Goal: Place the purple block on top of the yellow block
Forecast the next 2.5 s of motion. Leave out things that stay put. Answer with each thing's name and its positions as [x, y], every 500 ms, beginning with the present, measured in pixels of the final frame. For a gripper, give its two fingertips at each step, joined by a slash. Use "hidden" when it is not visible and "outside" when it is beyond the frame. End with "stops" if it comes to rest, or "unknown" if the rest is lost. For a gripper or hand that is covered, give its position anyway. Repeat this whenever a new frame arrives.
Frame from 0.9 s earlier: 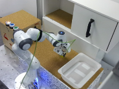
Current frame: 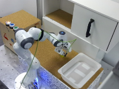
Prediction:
gripper: [67, 52]/[63, 50] [68, 52]/[63, 49] [68, 52]/[63, 49] [68, 50]/[62, 47] [68, 50]/[63, 47] [69, 52]/[64, 50]

